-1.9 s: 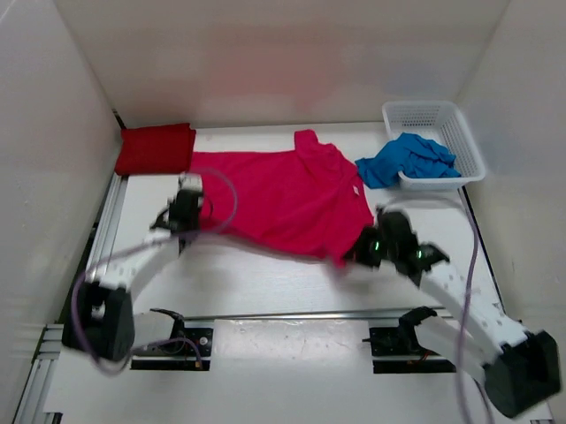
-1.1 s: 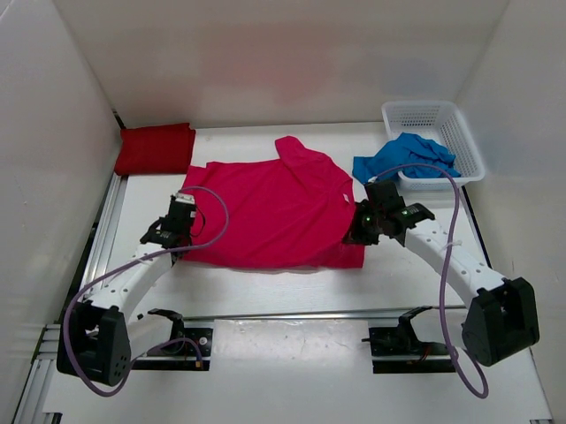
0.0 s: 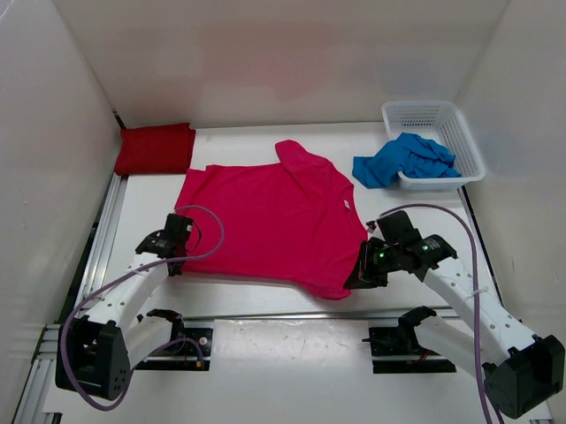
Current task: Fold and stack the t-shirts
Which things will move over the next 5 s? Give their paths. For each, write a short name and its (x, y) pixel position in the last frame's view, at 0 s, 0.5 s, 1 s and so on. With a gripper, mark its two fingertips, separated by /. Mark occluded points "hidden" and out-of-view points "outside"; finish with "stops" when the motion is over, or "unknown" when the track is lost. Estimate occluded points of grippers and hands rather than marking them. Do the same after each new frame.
pink t-shirt: (275, 223) (275, 232) (275, 232) (276, 233) (282, 240) (282, 241) (281, 241) (281, 238) (275, 233) stops
robot's left gripper: (160, 270)/(161, 270) (144, 277)/(172, 282) (144, 231)/(173, 231) (158, 232)/(183, 234) (157, 249)/(184, 251) (159, 177)/(185, 176) (163, 195)/(186, 195) (159, 190)/(183, 191) (158, 179)/(182, 179) (155, 159)/(182, 158) (137, 259)/(167, 253)
robot's right gripper: (344, 286)/(344, 286) (348, 303)/(365, 310) (359, 251)/(377, 257) (365, 255)/(365, 255) (383, 264)/(391, 272) (342, 159)/(345, 160) (329, 181)/(329, 181) (346, 174)/(346, 174) (345, 163)/(345, 163) (326, 145)/(338, 152) (332, 257)/(354, 260)

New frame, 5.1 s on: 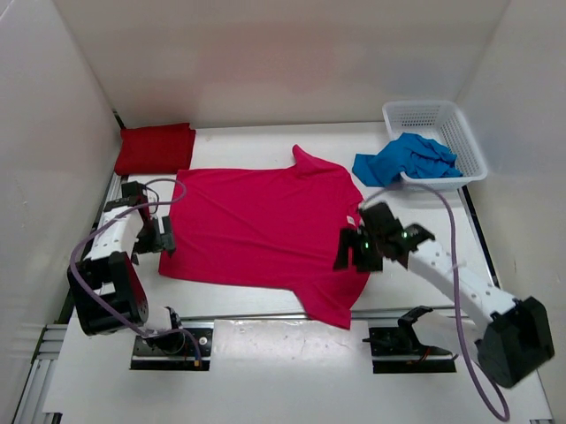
pink t-shirt: (272, 232) (271, 232) (271, 232) (269, 227) (268, 215) (269, 212) (267, 219) (264, 227) stops
robot's left gripper: (139, 262)/(168, 256) (149, 273)/(172, 267) (162, 270)/(169, 269) (165, 272)/(165, 272) (165, 237)/(165, 237) (167, 224)/(167, 224) (152, 273)/(167, 271) (142, 282)/(168, 276) (145, 283)/(164, 278) (152, 284)/(168, 279) (147, 276)/(164, 265)
robot's right gripper: (334, 267)/(355, 270) (338, 312)/(358, 315) (335, 316)/(342, 317) (334, 314)/(334, 314) (344, 229)/(344, 229) (347, 218)/(347, 218) (346, 268)/(346, 268) (342, 288)/(342, 288) (342, 282)/(342, 282) (347, 285)/(347, 285) (349, 286)/(349, 286)

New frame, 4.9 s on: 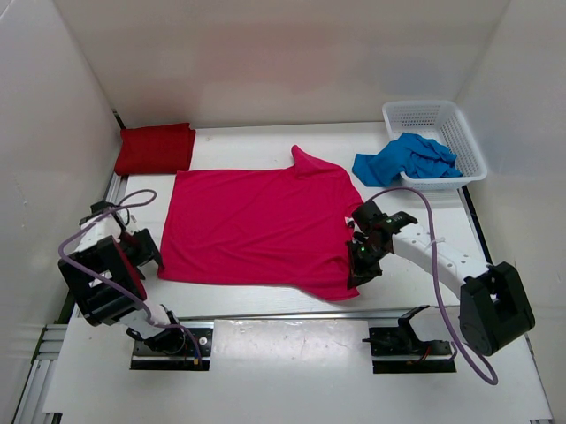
pink t-shirt: (264, 227) (264, 228) (266, 217) (267, 210) (268, 217) (269, 231) (270, 243) (269, 240) (268, 235) stops
robot's left gripper: (145, 277)/(163, 266) (155, 280)/(161, 277) (158, 274)/(158, 274) (157, 241)/(157, 241) (154, 261)/(154, 261) (153, 280)/(153, 280) (154, 283)/(154, 283) (155, 286)/(155, 286) stops
robot's right gripper: (349, 287)/(349, 287) (349, 285)/(349, 285) (354, 265)/(354, 265) (349, 224)/(349, 224) (355, 259)/(355, 259) (345, 322)/(357, 324) (364, 280)/(365, 281) (348, 256)/(348, 256) (336, 216)/(336, 216) (332, 218)/(349, 221) (333, 294)/(349, 299)

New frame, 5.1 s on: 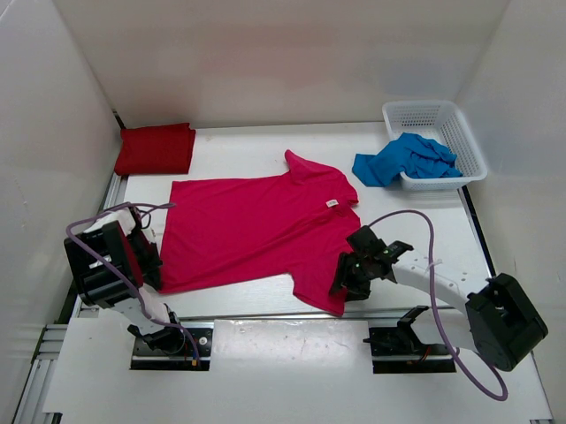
pink t-shirt: (268, 232) (268, 235) (267, 238) (268, 226) (270, 220) (270, 218) (270, 217) (270, 217) (270, 217) (270, 222) (271, 229)
robot's left gripper: (159, 289)/(159, 289) (158, 287)/(158, 287) (156, 284)/(156, 284) (157, 253)/(157, 253) (166, 248)/(166, 248) (165, 246)/(167, 246) (152, 231)/(163, 228) (139, 248)/(159, 241) (156, 269)/(175, 261) (170, 262)/(170, 262) (156, 267)/(156, 267)
robot's right gripper: (329, 293)/(343, 298) (341, 306)/(341, 306) (353, 313)/(353, 313) (348, 250)/(348, 250) (351, 232)/(351, 232) (352, 225)/(352, 225) (349, 208)/(354, 209) (355, 222)/(376, 227) (356, 260)/(377, 267) (363, 262)/(363, 262) (371, 281)/(371, 281)

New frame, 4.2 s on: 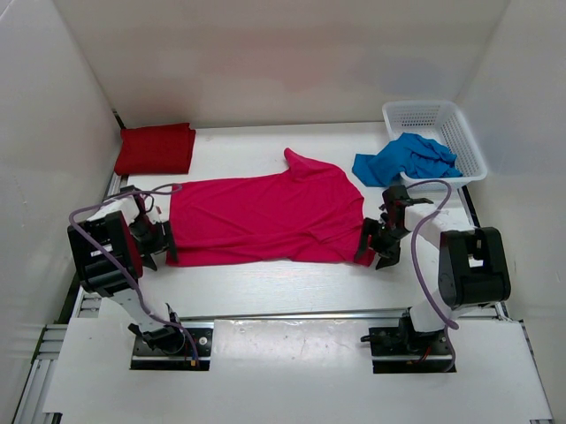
pink t-shirt: (270, 217) (271, 225) (271, 232) (272, 240) stops
robot's left gripper: (157, 268)/(177, 261) (168, 262)/(168, 262) (151, 277)/(159, 275) (148, 244)/(164, 242) (180, 273)/(187, 275) (176, 263)/(187, 265) (167, 250)/(184, 252) (277, 232)/(290, 246) (316, 258)/(326, 273) (320, 265)/(326, 274) (322, 260)/(322, 260)
robot's right gripper: (356, 258)/(376, 266) (367, 266)/(367, 266) (371, 292)/(371, 292) stops

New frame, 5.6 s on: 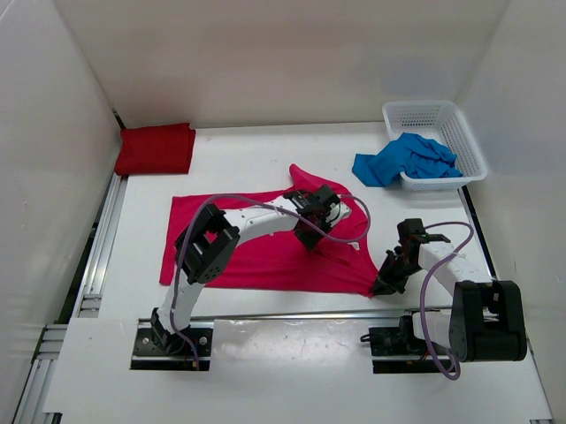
robot's left gripper: (308, 245)/(311, 248) (301, 243)/(311, 254) (302, 241)/(312, 251) (304, 245)/(309, 250) (306, 246)/(306, 246) (302, 242)/(302, 242) (290, 230)/(302, 241) (306, 232)/(317, 245) (327, 253)/(336, 264) (329, 237)/(338, 247) (316, 213)/(328, 224)
robot's right gripper: (370, 292)/(372, 293) (376, 254)/(384, 259) (347, 251)/(357, 256) (346, 253)/(348, 254) (341, 221)/(341, 221) (343, 230)/(344, 230) (344, 222)/(347, 224) (364, 237)/(366, 238) (361, 271)/(361, 271) stops

